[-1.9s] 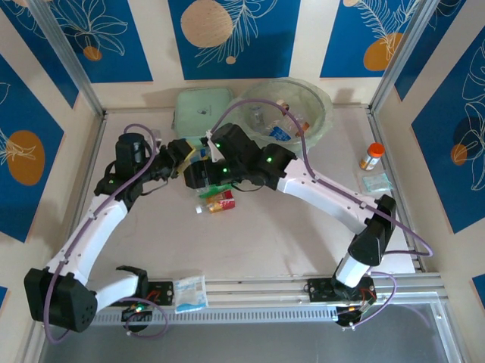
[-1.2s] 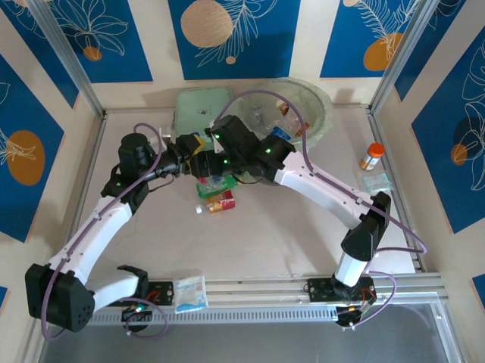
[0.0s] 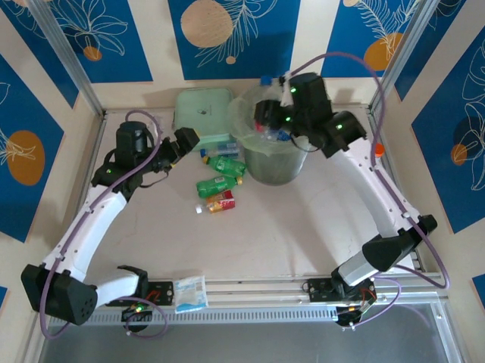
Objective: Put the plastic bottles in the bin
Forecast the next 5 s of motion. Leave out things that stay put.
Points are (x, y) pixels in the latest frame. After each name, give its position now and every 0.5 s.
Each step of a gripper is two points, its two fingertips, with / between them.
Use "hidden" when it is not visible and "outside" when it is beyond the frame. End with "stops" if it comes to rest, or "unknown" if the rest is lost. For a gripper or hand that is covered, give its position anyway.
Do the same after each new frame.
clear bottle with red label and blue cap: (265, 110) (276, 94) (266, 119) stops
orange tea bottle with red label: (217, 203) (217, 203) (217, 203) (217, 203) (217, 203) (217, 203) (217, 204) (217, 204) (217, 207) (219, 221) (216, 230)
green bottle with yellow cap: (217, 186) (217, 186) (217, 186) (217, 186) (217, 186) (217, 186) (217, 186) (217, 187) (218, 190) (219, 200) (221, 208)
green bottle with yellow cap: (226, 166) (226, 166) (226, 166) (226, 166) (226, 166) (226, 166) (227, 167) (229, 168) (231, 172) (234, 181) (236, 187)
robot's left gripper: (182, 153)/(198, 137) (175, 174)/(195, 161) (170, 179)/(192, 167) (183, 180)/(205, 175) (194, 180)/(214, 177) (198, 169)/(216, 166) (196, 163)/(211, 155) (204, 172)/(214, 160) (207, 171)/(215, 159) (205, 191)/(214, 179) (178, 190)/(190, 176)
robot's right gripper: (258, 112)/(272, 113) (270, 88)/(284, 91) (261, 92)/(281, 100) (252, 111)/(273, 111) (251, 186)/(271, 181) (248, 190)/(268, 186) (244, 195)/(264, 190) (242, 197)/(261, 191) (239, 199)/(258, 194) (232, 210)/(252, 203) (212, 237)/(231, 219)

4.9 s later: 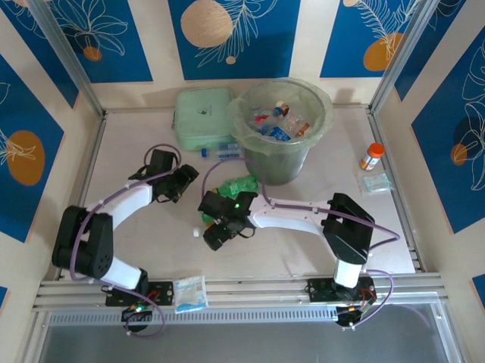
orange tea bottle with red label: (216, 230) (214, 229) (216, 232) (214, 230) (238, 146) (276, 86) (271, 105) (269, 108) (270, 103) stops
robot's left gripper: (183, 191)/(195, 177) (169, 196)/(183, 182) (169, 197)/(183, 184) (167, 198)/(181, 186) (166, 196)/(181, 185) (173, 192)/(190, 184) (173, 191)/(190, 184) (174, 191)/(193, 185) (192, 190)/(212, 189) (202, 197)/(226, 203) (210, 201)/(232, 210)
robot's right gripper: (216, 239)/(234, 223) (209, 234)/(227, 215) (213, 242)/(228, 224) (218, 239)/(228, 228) (220, 178)/(235, 168) (278, 93)/(296, 92) (265, 98)/(286, 100) (253, 102)/(275, 106) (260, 111)/(284, 112) (282, 153)/(307, 154) (284, 172)/(309, 174)

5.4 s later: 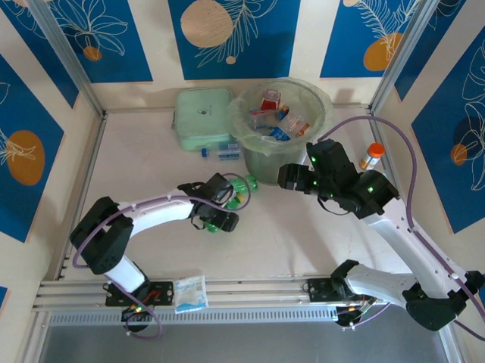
green bottle with yellow cap: (224, 214) (224, 214) (225, 210) (231, 205) (236, 199) (241, 194) (241, 194) (242, 194) (257, 159) (281, 112) (294, 94)
robot's left gripper: (211, 213)/(231, 223) (210, 215)/(226, 223) (213, 213)/(226, 220) (220, 205)/(232, 213) (230, 200)/(241, 210) (232, 199)/(242, 209) (232, 199)/(243, 209) (233, 199)/(243, 209) (220, 187)/(243, 204) (199, 181)/(226, 189) (197, 184)/(225, 188)
robot's right gripper: (284, 174)/(309, 177) (285, 175)/(308, 178) (286, 175)/(309, 178) (278, 175)/(298, 180) (264, 171)/(281, 177) (252, 172)/(265, 176) (251, 174)/(261, 177) (252, 174)/(261, 177) (263, 154)/(270, 156) (309, 86)/(316, 89) (309, 77)/(321, 83)

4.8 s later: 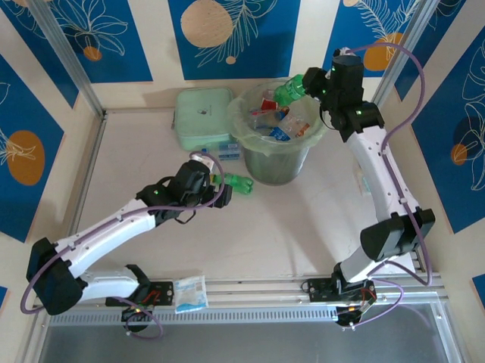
green bottle with yellow cap: (294, 88) (295, 102) (297, 107) (295, 110) stops
green bottle with yellow cap: (233, 183) (233, 183) (233, 183) (233, 183) (233, 183) (232, 185) (231, 187) (227, 190) (217, 196) (218, 187) (220, 179)
robot's left gripper: (198, 182)/(226, 189) (199, 186)/(226, 190) (197, 186)/(224, 188) (191, 190)/(215, 185) (201, 197)/(224, 184) (215, 189)/(232, 172) (216, 190)/(232, 174) (215, 195)/(226, 184) (204, 199)/(216, 188) (211, 181)/(221, 171) (214, 173)/(223, 164)
robot's right gripper: (312, 75)/(319, 79) (305, 82)/(325, 89) (307, 82)/(320, 86) (300, 94)/(308, 95) (284, 85)/(298, 87) (259, 140)/(276, 135) (274, 157)/(291, 153) (279, 165)/(296, 162) (261, 189)/(279, 184) (229, 197)/(250, 190) (221, 192)/(241, 189)

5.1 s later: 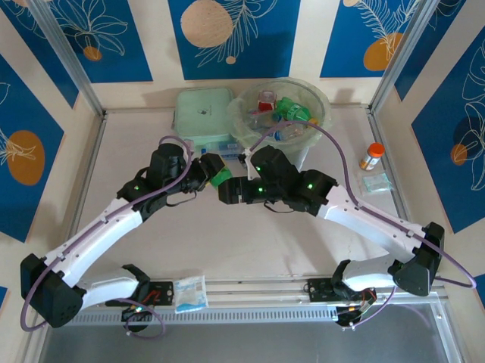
green bottle with yellow cap: (221, 178) (221, 177) (241, 135) (269, 121) (279, 116) (276, 119) stops
clear bottle with blue label: (222, 151) (222, 151) (222, 151) (222, 151) (222, 151) (222, 151) (222, 151) (222, 152) (217, 161) (209, 177) (206, 184)
robot's left gripper: (215, 173)/(223, 163) (215, 172)/(225, 160) (192, 146)/(207, 129) (176, 167)/(197, 153) (179, 170)/(201, 157) (184, 166)/(205, 153) (195, 155)/(214, 142) (208, 153)/(228, 140) (207, 158)/(226, 147) (187, 187)/(209, 174) (185, 195)/(205, 178)
robot's right gripper: (221, 192)/(239, 190) (222, 191)/(237, 189) (242, 157)/(257, 157) (268, 115)/(287, 117) (278, 114)/(299, 115) (274, 114)/(284, 115) (268, 121)/(281, 120) (278, 146)/(293, 144) (282, 151)/(297, 149) (290, 153)/(305, 151) (287, 159)/(303, 156)

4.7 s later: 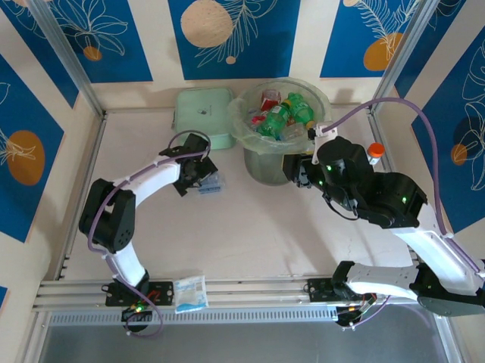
clear bottle with blue label: (206, 184) (206, 184) (208, 183) (209, 183) (202, 173) (209, 110) (236, 87) (256, 103) (257, 101) (257, 101) (257, 105)
robot's left gripper: (188, 188)/(210, 173) (182, 193)/(201, 174) (195, 188)/(211, 167) (201, 189)/(213, 174) (196, 182)/(206, 172) (190, 95)/(205, 90) (246, 86)/(260, 88) (242, 84)/(269, 88) (190, 97)/(222, 99) (182, 178)/(209, 175) (182, 178)/(209, 175)
robot's right gripper: (288, 156)/(304, 154) (288, 160)/(304, 158) (282, 161)/(301, 158) (281, 162)/(300, 158) (285, 160)/(303, 158) (300, 164)/(317, 162) (290, 179)/(304, 178) (294, 180)/(309, 179) (289, 119)/(302, 120) (254, 65)/(265, 67) (252, 87)/(260, 88)

